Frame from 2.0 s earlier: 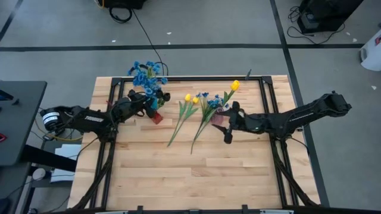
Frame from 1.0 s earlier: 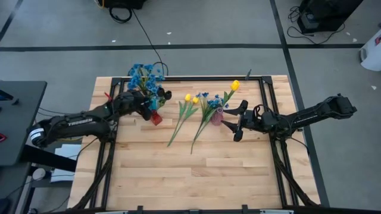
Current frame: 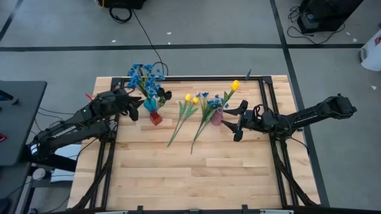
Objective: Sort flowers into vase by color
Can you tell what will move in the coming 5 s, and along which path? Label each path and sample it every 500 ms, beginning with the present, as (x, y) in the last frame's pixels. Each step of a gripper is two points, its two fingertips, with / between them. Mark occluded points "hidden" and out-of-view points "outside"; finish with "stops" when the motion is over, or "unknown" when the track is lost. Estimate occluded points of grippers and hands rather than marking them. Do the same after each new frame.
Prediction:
robot's left gripper: (142, 98)/(144, 101) (147, 117)/(147, 120) (154, 132)/(152, 136) (168, 149)/(168, 154) (180, 146)/(181, 151) (185, 133)/(188, 136) (186, 120)/(189, 123) (184, 120)/(187, 123) (187, 125)/(187, 125) (185, 118)/(187, 120) (182, 117)/(186, 121)
robot's right gripper: (221, 120)/(223, 111) (221, 123)/(222, 113) (221, 123)/(222, 114) (220, 126)/(220, 116) (217, 131)/(217, 122) (218, 134)/(217, 124) (218, 136)/(218, 126) stops

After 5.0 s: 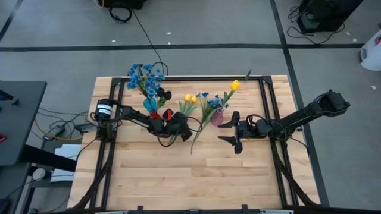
yellow tulip: (185, 117) (189, 119) (189, 124) (189, 125) (189, 125) (188, 125) (188, 124) (188, 124) (187, 116) (194, 109) (201, 116)
robot's left gripper: (182, 117)/(186, 121) (186, 123)/(186, 124) (185, 123)/(185, 123) (183, 124)/(183, 124) (182, 128)/(183, 129) (183, 124)/(188, 129) (184, 121)/(189, 126) (187, 125)/(188, 127) (184, 118)/(184, 118) (190, 112)/(190, 112) (193, 120)/(194, 120)

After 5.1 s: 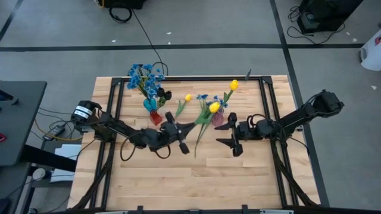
yellow tulip: (203, 118) (211, 130) (215, 135) (216, 139) (219, 138) (224, 133) (229, 129) (234, 119) (236, 113) (238, 109) (236, 108)
robot's left gripper: (195, 123)/(195, 124) (201, 133)/(201, 134) (204, 138)/(204, 139) (206, 141)/(207, 142) (208, 140)/(208, 141) (207, 137)/(208, 140) (206, 137)/(208, 145) (214, 128)/(217, 135) (213, 115)/(217, 121) (213, 109)/(218, 119) (218, 109)/(223, 119)
robot's right gripper: (216, 139)/(215, 129) (209, 149)/(207, 135) (207, 146)/(205, 133) (209, 149)/(207, 137) (208, 144)/(207, 137) (207, 139)/(207, 138) (218, 132)/(218, 131) (225, 116)/(226, 115) (228, 109)/(229, 108) stops

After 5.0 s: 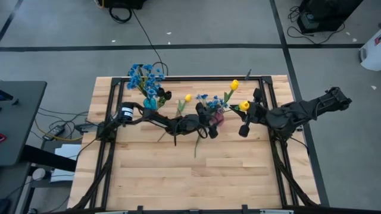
yellow tulip: (236, 108) (230, 109) (226, 108) (225, 108) (224, 108) (224, 108) (224, 108) (223, 111) (223, 113) stops
robot's left gripper: (218, 109)/(223, 119) (219, 109)/(222, 115) (220, 111)/(222, 115) (220, 107)/(225, 115) (223, 111)/(225, 117) (223, 112)/(225, 118) (223, 112)/(225, 118) (223, 112)/(225, 118) (223, 112)/(225, 118) (221, 110)/(224, 120) (202, 113)/(206, 122)
robot's right gripper: (230, 107)/(230, 106) (225, 109)/(226, 108) (222, 108)/(222, 107) (220, 108)/(221, 107) (218, 110)/(219, 110) (220, 110)/(221, 109) (221, 111)/(222, 110) (221, 113)/(222, 111) (224, 120)/(228, 113) (232, 124)/(236, 117) (231, 131)/(234, 124)

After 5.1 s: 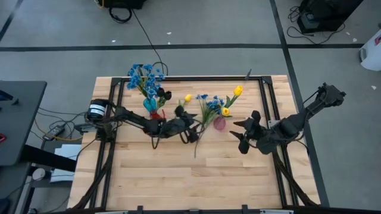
yellow tulip: (179, 113) (179, 113) (179, 113) (179, 113) (179, 113) (179, 113) (180, 114) (187, 112) (196, 114) (208, 131) (212, 141)
robot's left gripper: (198, 114)/(202, 122) (188, 115)/(192, 121) (186, 112)/(190, 118) (182, 113)/(188, 117) (177, 110)/(183, 113) (176, 111)/(182, 114) (180, 115)/(181, 116) (187, 113)/(188, 113) (192, 113)/(193, 114) (206, 133)/(206, 134) (209, 143)/(209, 144)
robot's right gripper: (230, 131)/(234, 123) (231, 129)/(234, 122) (230, 130)/(231, 122) (228, 132)/(229, 124) (229, 136)/(229, 128) (229, 137)/(229, 129) (229, 137)/(229, 129) (229, 139)/(229, 131) (228, 143)/(227, 134) (220, 148)/(219, 138) (216, 152)/(214, 138)

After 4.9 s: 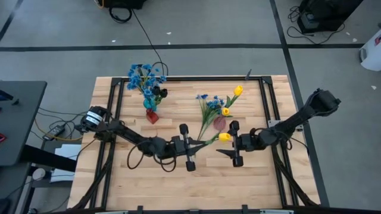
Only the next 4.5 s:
yellow tulip: (211, 141) (216, 142) (220, 142) (220, 141) (220, 140) (220, 142) (221, 140) (235, 137) (248, 132) (255, 131)
robot's left gripper: (208, 143)/(208, 143) (212, 143)/(213, 144) (215, 143)/(215, 143) (216, 142)/(216, 143) (216, 141)/(216, 142) (216, 144)/(216, 145) (215, 140)/(216, 145) (210, 139)/(213, 148) (215, 131)/(220, 138) (216, 117)/(223, 129)
robot's right gripper: (216, 150)/(215, 137) (210, 152)/(209, 141) (209, 148)/(208, 141) (209, 149)/(208, 143) (210, 154)/(208, 142) (208, 147)/(208, 142) (209, 143)/(209, 142) (226, 138)/(226, 138) (236, 131)/(237, 131) (244, 128)/(244, 128)

